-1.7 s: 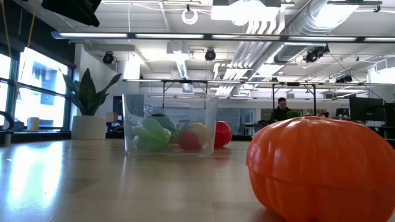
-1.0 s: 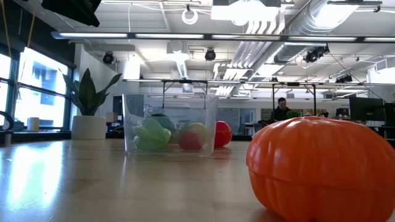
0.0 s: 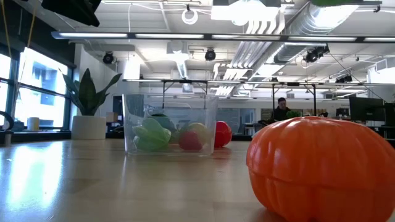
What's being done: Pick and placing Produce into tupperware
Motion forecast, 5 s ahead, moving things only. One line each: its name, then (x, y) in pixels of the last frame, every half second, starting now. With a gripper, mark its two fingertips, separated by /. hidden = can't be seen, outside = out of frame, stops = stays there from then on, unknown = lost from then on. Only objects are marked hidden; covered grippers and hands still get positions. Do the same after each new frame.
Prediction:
round green toy fruit: (333, 0) (240, 25) (169, 55) (181, 95) (184, 106) (185, 117) (184, 125) (182, 132) stops
robot's right gripper: outside outside (158, 54)/(167, 68) (172, 91)/(182, 99) (175, 106)/(185, 112) (177, 112)/(186, 118) (176, 112)/(187, 118) (175, 107)/(187, 115) (196, 29)/(210, 45) outside outside/(347, 5)

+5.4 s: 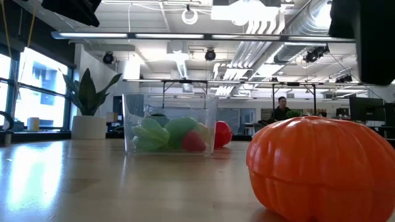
orange toy pumpkin: (323, 173) (323, 173) (323, 173) (323, 173) (323, 173) (312, 172) (294, 171) (286, 166) (239, 54) hidden (172, 36)
robot's right gripper: outside/(378, 81) (390, 50)/(336, 123) (364, 93)/(304, 145) (387, 194)/(301, 182) (387, 218)/(303, 192) (322, 200)/(287, 190) (306, 195)/(282, 188) (298, 189)/(276, 185) (269, 28)/(250, 82) outside (165, 28)/(180, 39)

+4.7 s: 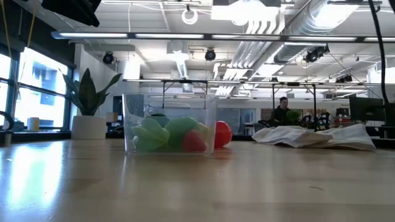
orange toy pumpkin: hidden (171, 46) (167, 90) (162, 99) (159, 107) (159, 109) (162, 113) stops
robot's right gripper: outside/(177, 0) (167, 48)/(182, 57) (163, 96)/(177, 101) (155, 103)/(170, 108) (154, 114)/(169, 117) (154, 114)/(169, 117) (152, 113)/(171, 117) (153, 109)/(172, 113) (177, 59)/(193, 66) (203, 41)/(223, 46) (212, 81)/(235, 82)

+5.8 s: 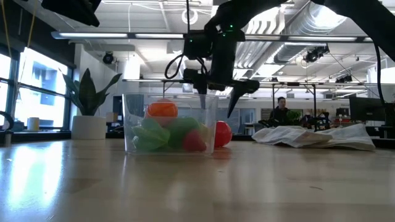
round green toy fruit: (183, 132) (183, 132) (183, 132) (179, 132) (176, 133) (171, 133) (166, 134) stops
orange toy pumpkin: (162, 113) (162, 113) (162, 113) (157, 112) (152, 112) (146, 111) (141, 111) stops
clear plastic container: (170, 125) (170, 125) (170, 125) (164, 124) (158, 123) (152, 123) (146, 123) stops
robot's right gripper: (203, 115)/(226, 118) (204, 118)/(228, 120) (207, 123)/(231, 124) (205, 126)/(229, 127) (204, 126)/(229, 127) (203, 125)/(229, 127) (203, 126)/(230, 127) (201, 126)/(234, 127) (198, 136)/(232, 138) (201, 139)/(234, 140) (200, 145)/(233, 145)

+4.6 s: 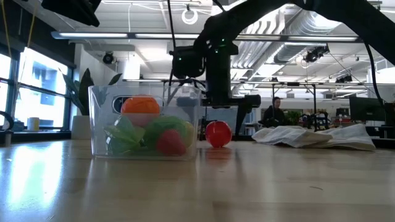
red toy apple: (218, 134) (218, 134) (218, 134) (218, 134) (217, 134) (216, 119) (214, 101) (211, 82) (201, 56) (187, 53) (172, 73)
robot's right gripper: (201, 142)/(234, 143) (200, 145)/(233, 145) (200, 145)/(233, 145) (203, 145)/(230, 145) (205, 144)/(229, 145) (204, 144)/(227, 145) (203, 131)/(226, 133) (199, 94)/(221, 99) (183, 57)/(199, 70) (174, 41)/(183, 56) (160, 76)/(170, 87)

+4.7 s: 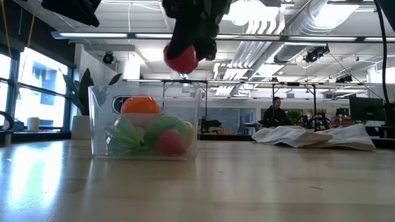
red toy apple: (181, 57) (172, 83) (172, 106) (173, 113) stops
robot's right gripper: (169, 58)/(178, 70) (157, 90)/(167, 99) (158, 111)/(170, 117) (160, 119)/(172, 125) (159, 119)/(174, 125) (157, 116)/(173, 126) (170, 79)/(185, 94) (233, 10)/(239, 21) (287, 14)/(292, 27) outside outside

